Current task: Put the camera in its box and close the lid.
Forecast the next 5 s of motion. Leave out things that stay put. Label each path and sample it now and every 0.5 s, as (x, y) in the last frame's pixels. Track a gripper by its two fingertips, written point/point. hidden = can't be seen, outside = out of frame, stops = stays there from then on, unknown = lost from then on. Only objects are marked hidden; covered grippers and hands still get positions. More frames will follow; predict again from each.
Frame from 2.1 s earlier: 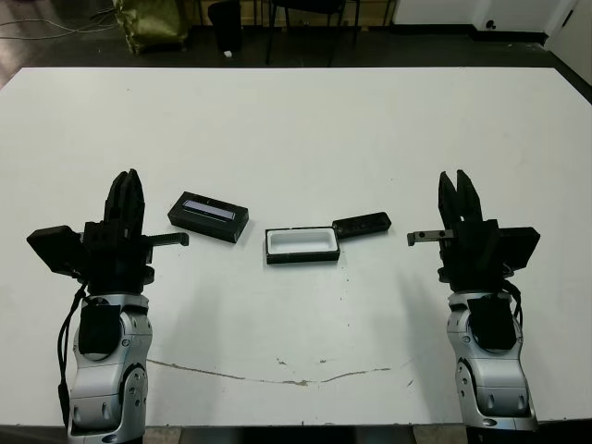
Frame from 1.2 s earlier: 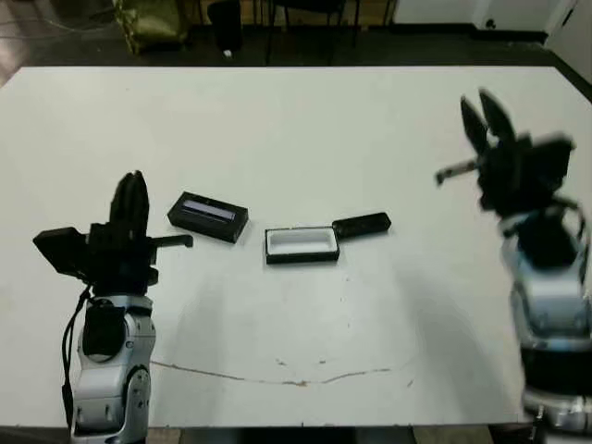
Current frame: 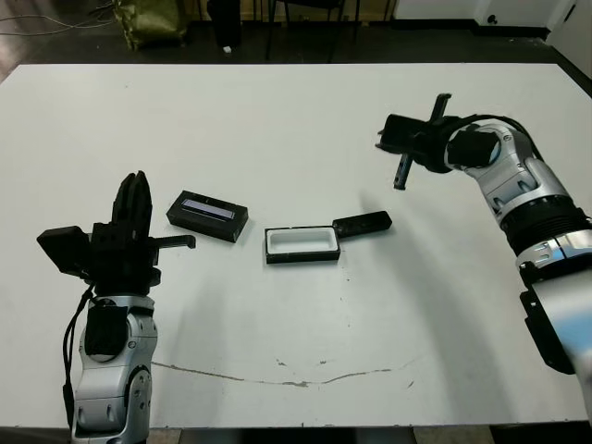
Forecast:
small black camera: (362, 225) (362, 225) (362, 225) (362, 225) (363, 225) (365, 233) (366, 243) stops
left gripper: (131, 173)/(141, 171) (133, 179)/(142, 177) (132, 179)/(142, 177) (134, 179)/(143, 177) (135, 179)/(144, 177) (135, 181)/(144, 179) (135, 182)/(144, 180) stops
right gripper: (376, 145)/(378, 132) (376, 174)/(378, 163) (373, 190)/(376, 179) (369, 201)/(371, 190) (373, 209)/(374, 198) (372, 221)/(373, 210) (370, 235)/(371, 223) (382, 225)/(383, 214) (398, 178)/(404, 166) (400, 198)/(406, 187) (389, 230)/(412, 199)

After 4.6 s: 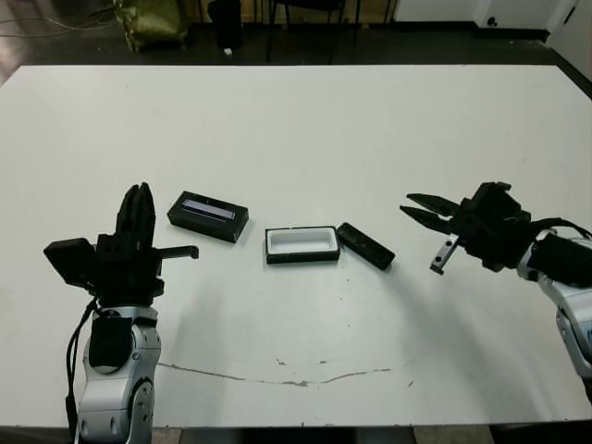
small black camera: (365, 246) (365, 246) (365, 246) (365, 246) (365, 246) (365, 246) (365, 246) (365, 246) (370, 243) (391, 183) (369, 182)
right gripper: (400, 206)/(406, 195) (386, 236)/(414, 200) (375, 257)/(416, 208) (366, 268)/(411, 219) (361, 276)/(404, 229) (359, 279)/(399, 236) (364, 271)/(392, 241) (372, 261)/(387, 245) (378, 258)/(393, 241) (400, 201)/(417, 183) (381, 196)/(391, 176)

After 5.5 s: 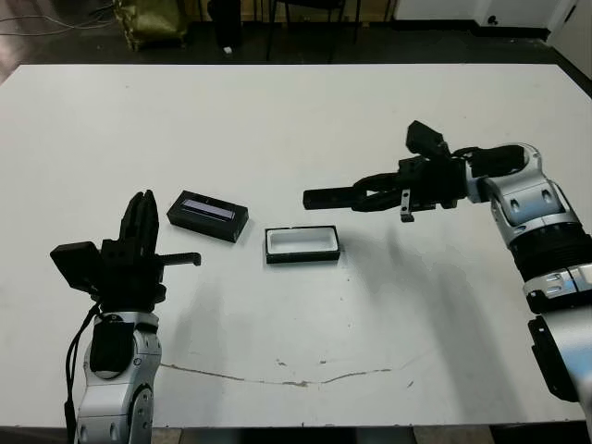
small black camera: (335, 198) (326, 211) (318, 225) (310, 236) (303, 238) stops
left gripper: (140, 192)/(149, 190) (140, 193)/(149, 191) (140, 194)/(150, 192) (141, 195)/(150, 193) (141, 197)/(150, 195) (142, 200)/(151, 197) (142, 200)/(151, 197) (142, 200)/(152, 198) (143, 200)/(152, 198) (141, 197)/(151, 195) (136, 173)/(147, 172)
right gripper: (352, 207)/(353, 185) (344, 219)/(344, 197) (336, 231)/(334, 209) (328, 241)/(326, 220) (324, 242)/(321, 221) (318, 242)/(315, 221) (318, 243)/(315, 222) (312, 246)/(311, 221) (307, 247)/(309, 207) (343, 212)/(349, 181) (398, 173)/(408, 165)

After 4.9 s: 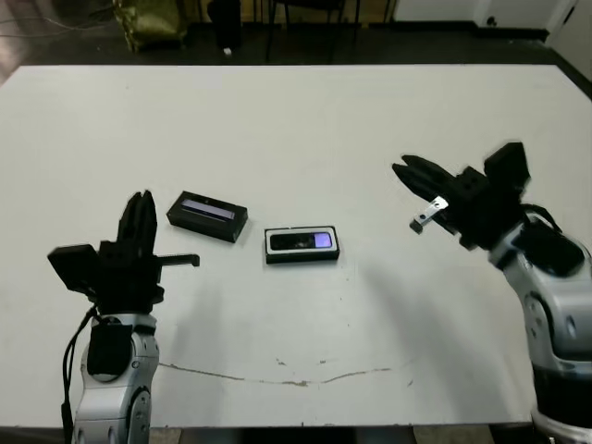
black box lid: (208, 217) (208, 217) (208, 217) (208, 217) (207, 218) (205, 219) (201, 230) (195, 235) (183, 241) (170, 248) (158, 247)
left gripper: (138, 192)/(148, 191) (130, 97)/(142, 100) (196, 91)/(205, 99) (235, 138)/(239, 149) (238, 169)/(238, 178) (240, 200)/(238, 207) (242, 222)/(236, 228) (248, 236)/(240, 242) (228, 246)/(220, 253) (207, 255)/(200, 263) (205, 255)/(198, 263)
right gripper: (392, 166)/(401, 156) (419, 204)/(432, 198) (416, 216)/(430, 210) (418, 216)/(432, 211) (415, 220)/(429, 214) (413, 223)/(426, 217) (413, 227)/(426, 221) stops

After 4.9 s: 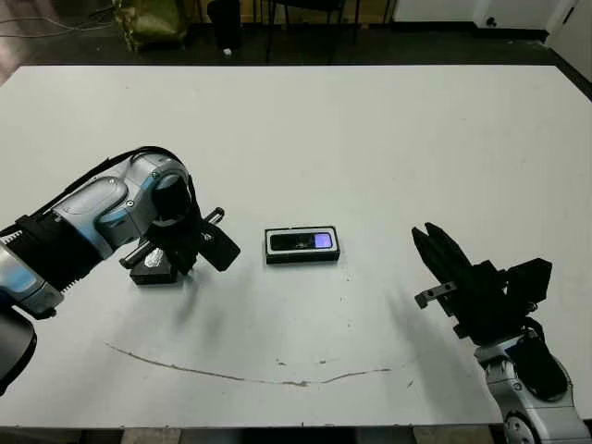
left gripper: (193, 267)/(185, 275) (253, 206)/(252, 216) (187, 145)/(199, 150) (113, 195)/(159, 197) (105, 216)/(173, 220) (110, 226)/(182, 228) (110, 233)/(181, 231) (112, 233)/(185, 233) (120, 238)/(191, 240) (129, 249)/(199, 252) (130, 256)/(198, 258)
right gripper: (413, 228)/(426, 223) (410, 230)/(424, 225) (408, 229)/(421, 224) (402, 230)/(414, 225) (399, 233)/(411, 228) (397, 235)/(409, 230) (395, 239)/(407, 233) (393, 239)/(405, 234) stops

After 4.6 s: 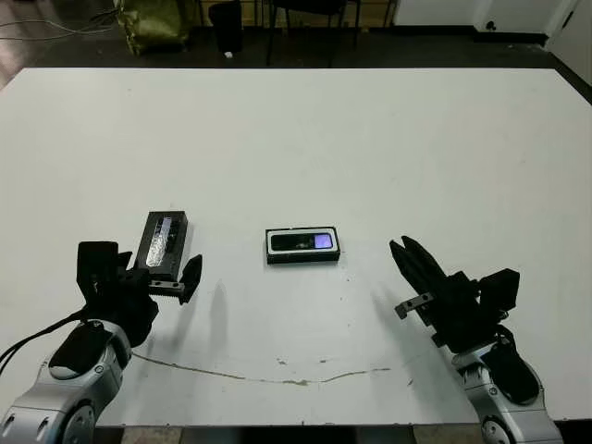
black box lid: (160, 247) (160, 247) (160, 247) (158, 246) (157, 246) (167, 201) (180, 145) (207, 144) (243, 181) (268, 209) (278, 224)
left gripper: (131, 252)/(201, 254) (129, 257)/(198, 260) (128, 263)/(192, 264) (127, 271)/(177, 263) (126, 274)/(173, 263) (129, 226)/(178, 228) (134, 165)/(185, 183) (162, 153)/(203, 182) (205, 175)/(230, 210) (233, 195)/(249, 233) (240, 212)/(257, 248)

